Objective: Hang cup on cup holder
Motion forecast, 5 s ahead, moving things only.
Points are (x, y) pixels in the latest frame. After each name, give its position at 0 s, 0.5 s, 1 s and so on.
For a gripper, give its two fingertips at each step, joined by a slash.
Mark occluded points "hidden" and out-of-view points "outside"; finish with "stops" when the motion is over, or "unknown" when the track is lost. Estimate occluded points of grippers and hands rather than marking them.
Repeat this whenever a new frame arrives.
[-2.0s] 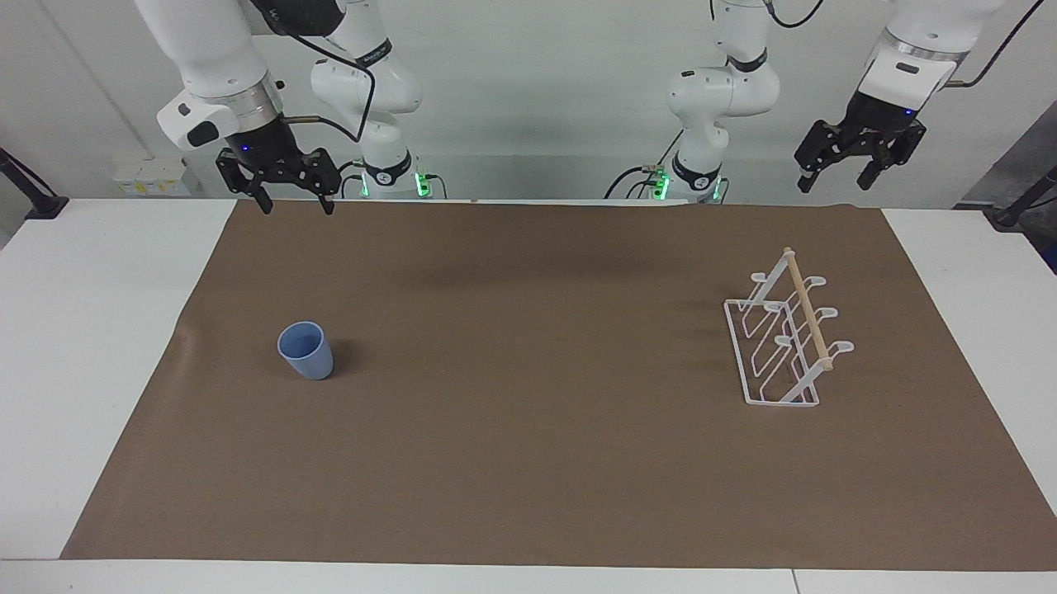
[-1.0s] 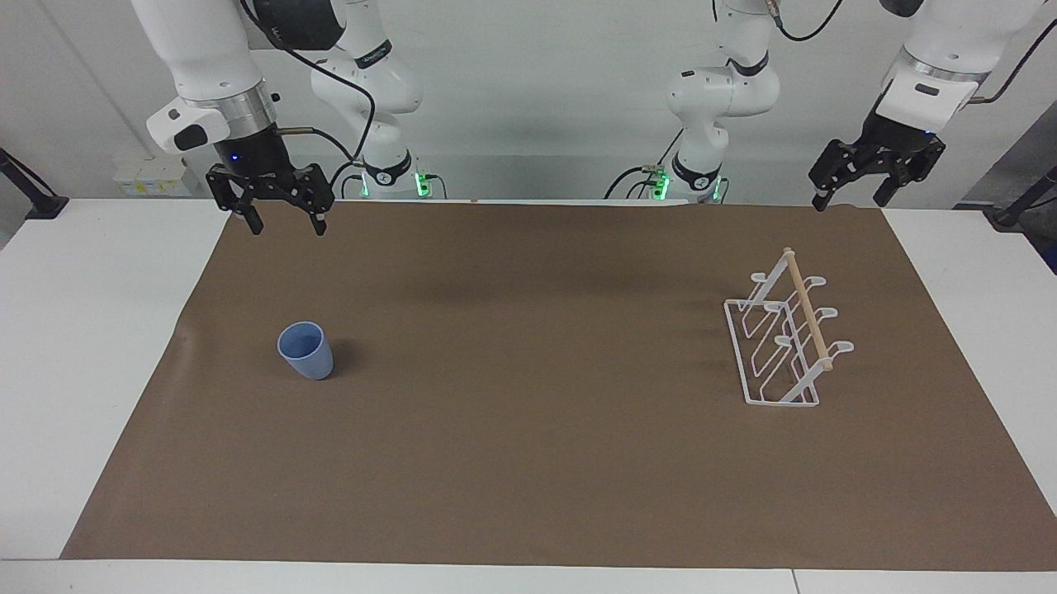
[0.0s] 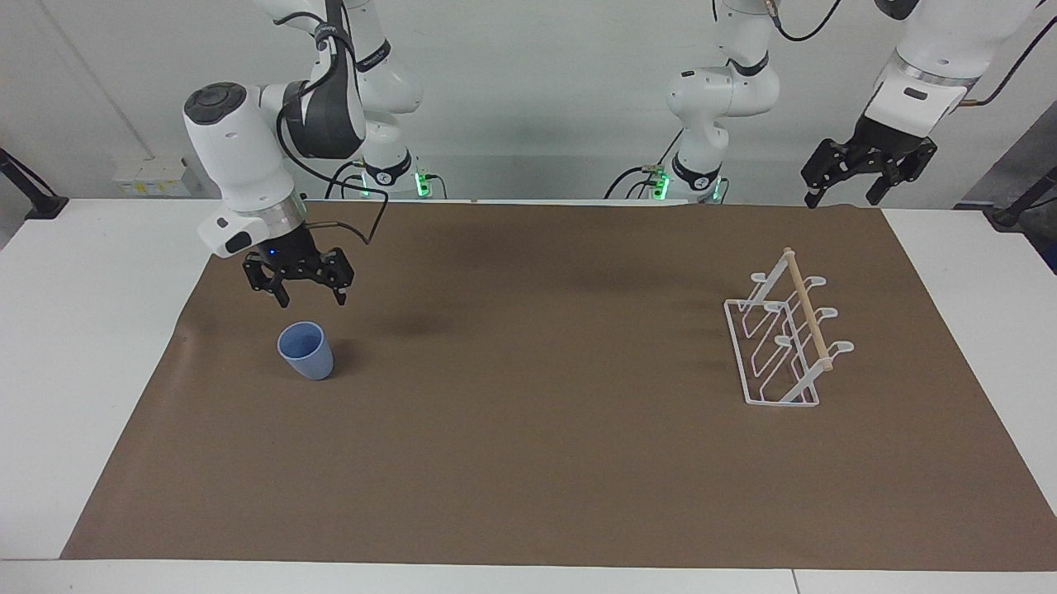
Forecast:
blue plastic cup: (306, 350) (306, 350) (306, 350) (306, 350) (306, 350) (307, 351) (306, 347) (304, 346) (303, 343) (284, 302) (285, 253)
robot's right gripper: (288, 305)/(341, 303) (295, 325)/(347, 320) (304, 332)/(353, 327) (302, 336)/(350, 332) (310, 338)/(343, 335) (323, 339)/(333, 338) (324, 339)/(331, 338) (324, 339)/(328, 338) (323, 336)/(326, 336) (301, 295)/(305, 294) (299, 222)/(302, 221)

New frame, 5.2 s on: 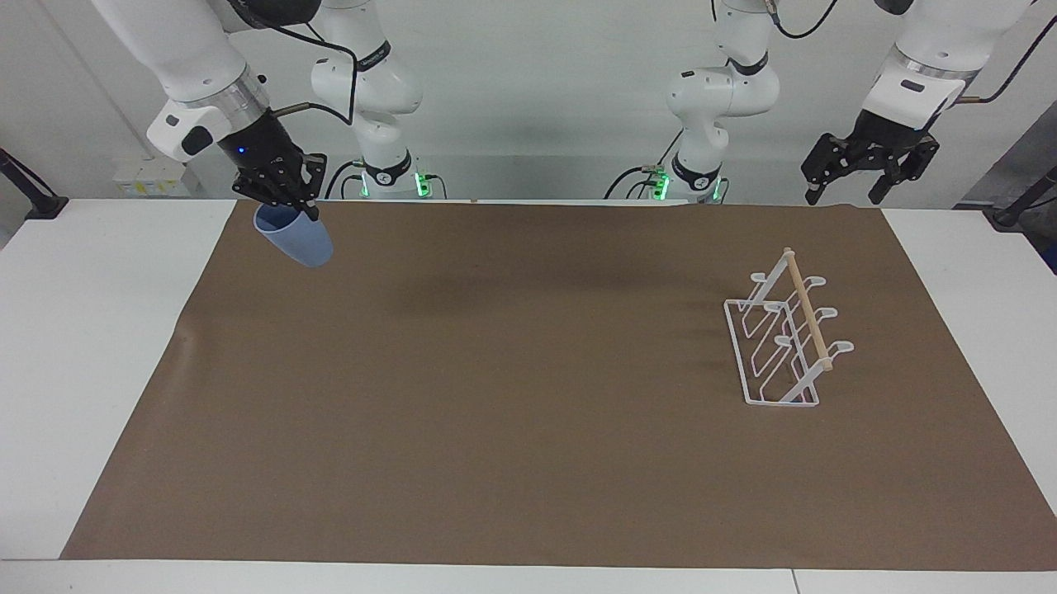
blue plastic cup: (292, 234) (347, 243) (423, 241) (500, 229) (569, 232) (608, 238) (631, 243) (624, 243) (608, 243) stops
robot's left gripper: (814, 200)/(873, 198) (813, 200)/(872, 198) (812, 200)/(872, 198) (813, 200)/(872, 198) (812, 200)/(871, 198) (780, 194)/(842, 203) (730, 181)/(787, 204) (717, 193)/(755, 227) (697, 206)/(723, 244) (670, 213)/(691, 254) (631, 218)/(648, 257)
robot's right gripper: (312, 217)/(315, 217) (352, 228)/(355, 227) (434, 228)/(436, 228) (496, 223)/(497, 223) (561, 228)/(561, 230) (608, 239)/(609, 241) (626, 241)/(626, 242) (619, 243)/(620, 244) (605, 244)/(606, 245) stops

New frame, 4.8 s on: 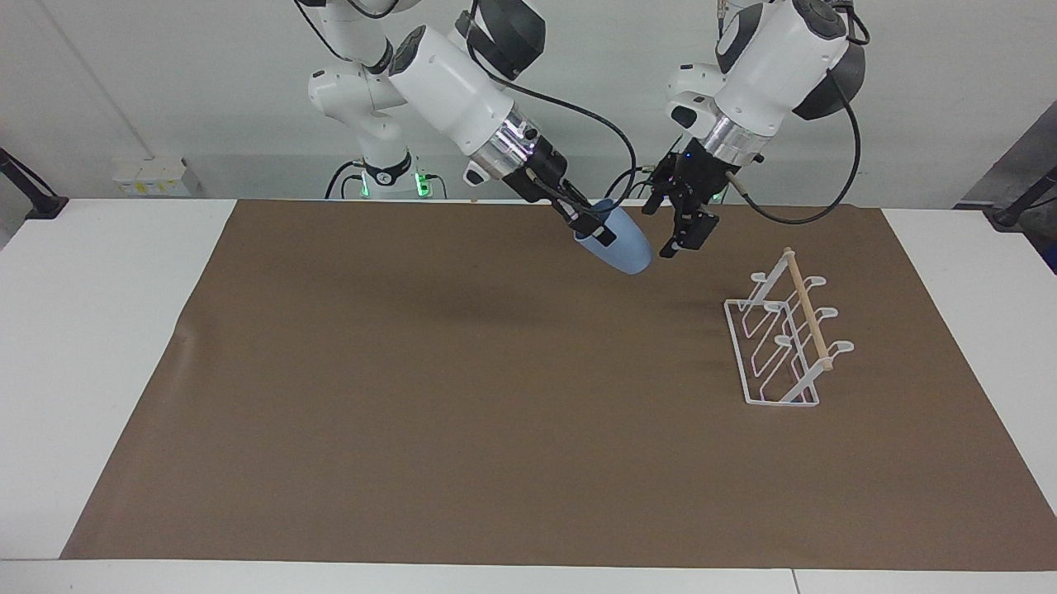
blue plastic cup: (614, 238) (611, 238) (608, 239) (608, 240) (613, 243) (668, 261) (736, 266) (786, 268) (818, 279) (826, 291) (829, 310)
robot's left gripper: (648, 214)/(666, 254) (620, 223)/(636, 262) (605, 242)/(617, 275) (602, 242)/(614, 274) (604, 244)/(615, 276) (669, 268)/(683, 297) (746, 266)/(765, 294) (792, 264)/(815, 290) (833, 269)/(850, 295) (840, 281)/(856, 306) (847, 296)/(861, 322)
robot's right gripper: (610, 240)/(611, 241) (609, 241)/(610, 243) (606, 244)/(607, 246) (606, 242)/(609, 247) (603, 233)/(611, 248) (573, 242)/(585, 253) (520, 260)/(547, 256) (428, 255)/(464, 246) (365, 230)/(404, 224) (311, 217)/(352, 215) (309, 212)/(355, 211)

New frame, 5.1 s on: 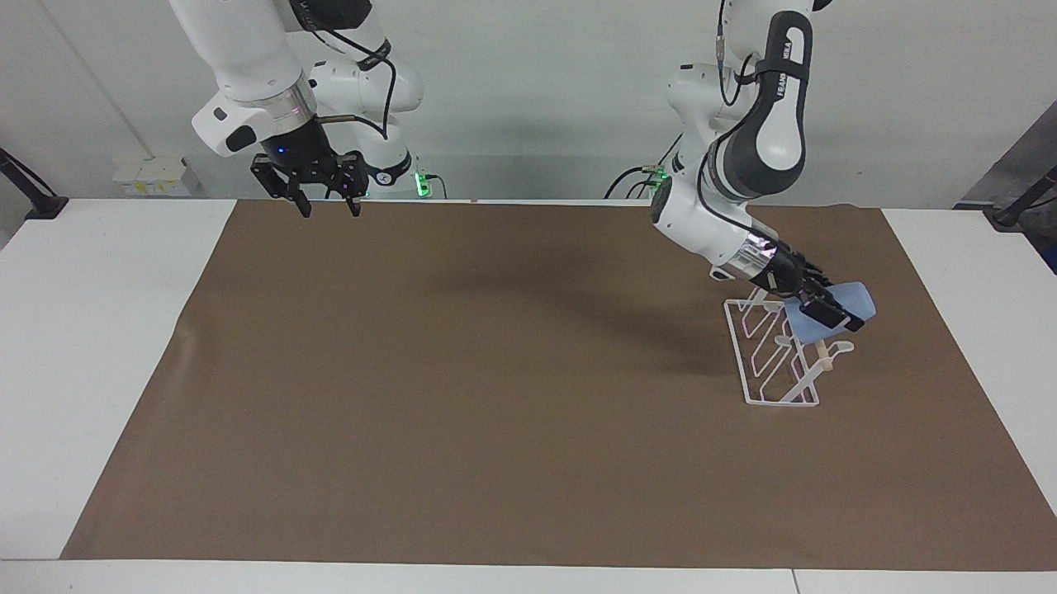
blue plastic cup: (829, 312) (827, 317) (827, 317) (770, 360) stops
robot's left gripper: (846, 299)/(860, 324) (845, 302)/(860, 327) (845, 302)/(859, 327) (841, 298)/(859, 328) (839, 291)/(866, 317) (802, 262)/(854, 274) (780, 229)/(841, 239) (806, 215)/(872, 223) (822, 193)/(889, 202) (830, 197)/(894, 207) (831, 197)/(892, 203)
robot's right gripper: (310, 213)/(355, 212) (314, 220)/(360, 219) (310, 221)/(358, 219) (301, 220)/(357, 218) (290, 221)/(350, 216) stops

